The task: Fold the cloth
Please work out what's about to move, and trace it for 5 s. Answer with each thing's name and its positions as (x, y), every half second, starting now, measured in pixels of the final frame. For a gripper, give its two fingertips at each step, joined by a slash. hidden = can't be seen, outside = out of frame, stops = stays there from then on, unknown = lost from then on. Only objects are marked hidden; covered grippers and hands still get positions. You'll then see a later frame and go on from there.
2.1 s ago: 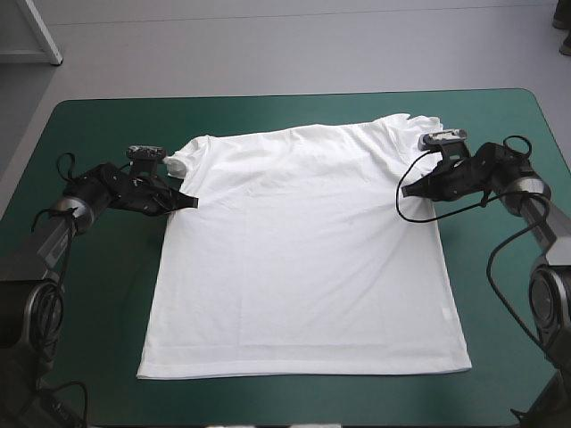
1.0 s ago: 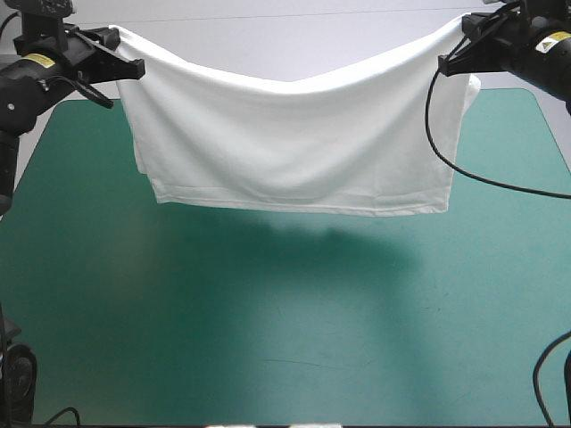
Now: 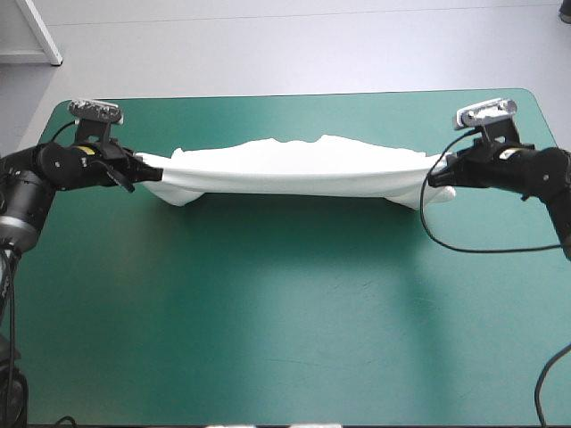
white T-shirt: (298, 171) (298, 202) (299, 233) (298, 252) stops
left gripper: (138, 157)/(143, 160) (142, 213)/(146, 217) (147, 269)/(150, 274) (152, 311)/(155, 315) (150, 312)/(154, 321) (145, 291)/(148, 310) (135, 247)/(141, 270) (131, 230)/(138, 253) (142, 234)/(147, 250) (147, 231)/(151, 241) (152, 228)/(156, 232)
right gripper: (448, 156)/(445, 161) (451, 223)/(448, 228) (453, 286)/(450, 291) (450, 313)/(447, 319) (451, 308)/(448, 320) (455, 278)/(450, 300) (458, 225)/(455, 250) (457, 225)/(453, 250) stops

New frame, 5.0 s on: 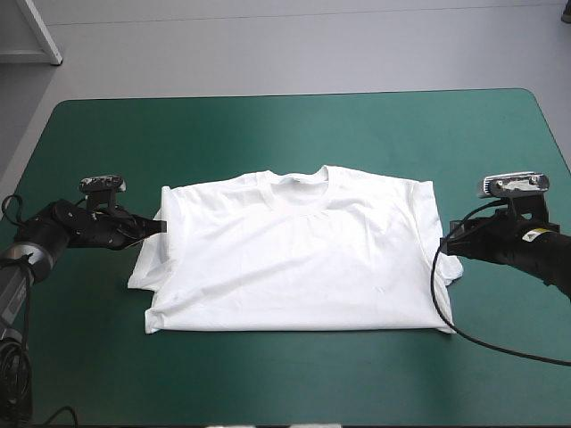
left gripper: (153, 227)/(156, 232) (146, 218)/(150, 225) (146, 224)/(152, 244) (141, 253)/(148, 276) (143, 262)/(150, 283) (145, 268)/(148, 276) (143, 264)/(147, 269) (185, 269)/(189, 273) (203, 263)/(207, 276) (190, 246)/(194, 272) (176, 273)/(179, 299)
right gripper: (454, 223)/(451, 248) (454, 223)/(451, 248) (454, 223)/(451, 248) (454, 223)/(451, 248) (453, 224)/(449, 249) (450, 224)/(447, 249) (449, 225)/(446, 250) (448, 225)/(445, 250) (457, 229)/(454, 253) (471, 236)/(471, 260) (465, 238)/(468, 266)

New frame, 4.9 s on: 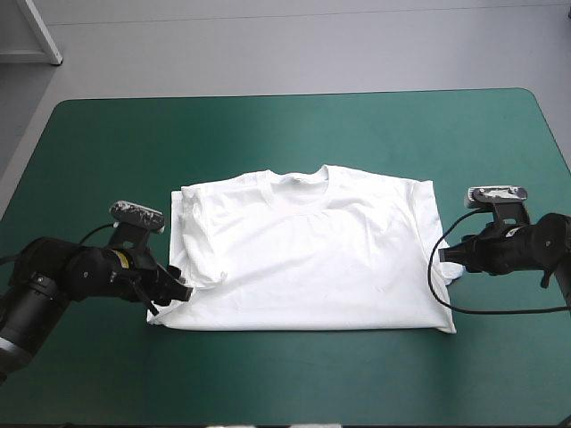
left gripper: (176, 270)/(179, 297) (176, 287)/(178, 313) (175, 287)/(176, 313) (174, 286)/(175, 312) (172, 287)/(174, 313) (171, 288)/(173, 314) (170, 289)/(172, 315) (170, 293)/(171, 318) (171, 299)/(170, 323) (172, 304)/(170, 328) (173, 312)/(172, 325)
right gripper: (465, 238)/(467, 267) (467, 235)/(470, 263) (461, 244)/(463, 264) (454, 254)/(456, 265) (440, 256)/(443, 267) (422, 250)/(426, 268) (403, 245)/(408, 270) (410, 254)/(414, 282) (426, 268)/(427, 298) (441, 282)/(440, 314) (449, 308)/(449, 338)

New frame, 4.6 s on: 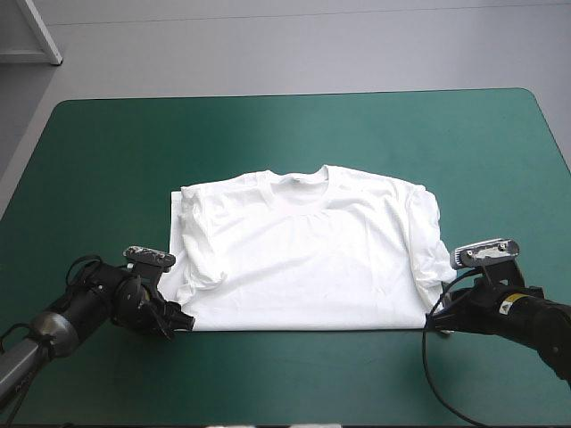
white T-shirt: (304, 255) (304, 255) (304, 255) (303, 254) (302, 259) (298, 277) (299, 251) (300, 245) (298, 240) stops
left gripper: (172, 306)/(170, 329) (173, 314)/(173, 324) (173, 317)/(174, 322) (173, 317)/(174, 322) (162, 312)/(164, 318) (136, 325)/(138, 331) (145, 267)/(148, 272) (169, 221)/(172, 226) (182, 205)/(183, 213) (197, 176)/(192, 199) (258, 199)/(255, 220)
right gripper: (445, 285)/(443, 318) (451, 317)/(450, 345) (436, 322)/(441, 352) (434, 321)/(435, 328) (443, 318)/(443, 325) (452, 328)/(450, 335) (449, 276)/(447, 282) (430, 222)/(428, 228) (419, 207)/(419, 215) (441, 179)/(447, 205) (493, 189)/(495, 216)

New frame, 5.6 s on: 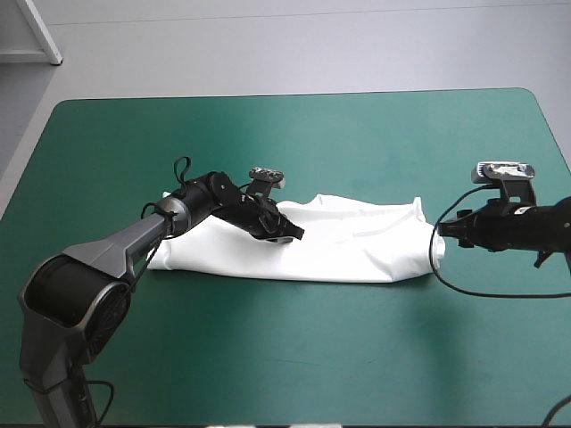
white T-shirt: (295, 239) (295, 239) (296, 239) (296, 239) (291, 235) (274, 228) (258, 227) (242, 230) (228, 234) stops
left gripper: (287, 235)/(289, 239) (288, 235)/(290, 239) (288, 235)/(290, 239) (288, 235)/(290, 239) (288, 235)/(290, 239) (288, 233)/(290, 238) (237, 183)/(240, 188) (159, 161)/(162, 166) (94, 162)/(97, 167) stops
right gripper: (459, 213)/(461, 243) (431, 218)/(433, 245) (427, 226)/(428, 245) (422, 231)/(422, 237) (411, 212)/(411, 218) (371, 178)/(371, 184) (336, 174)/(338, 179) (274, 188)/(276, 193) (204, 201)/(208, 208) (178, 194)/(188, 214) (279, 202)/(289, 226)

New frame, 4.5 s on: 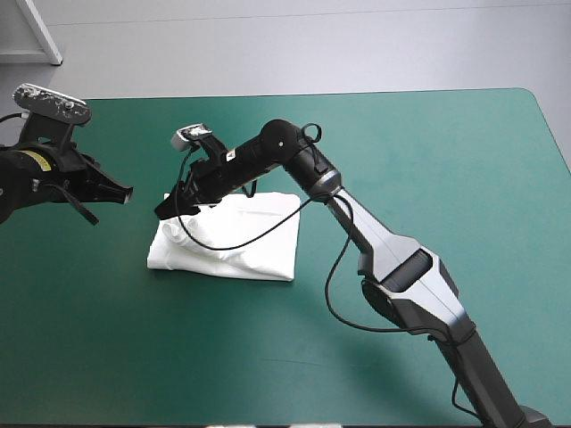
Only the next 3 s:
white T-shirt: (226, 235) (226, 235) (226, 235) (232, 235) (269, 230) (394, 215) (451, 216)
right gripper: (175, 193)/(185, 214) (276, 201)/(286, 225) (294, 221)/(298, 245) (298, 224)/(301, 239) (335, 219)/(337, 225) (455, 196)/(457, 201) (511, 199)/(512, 204)

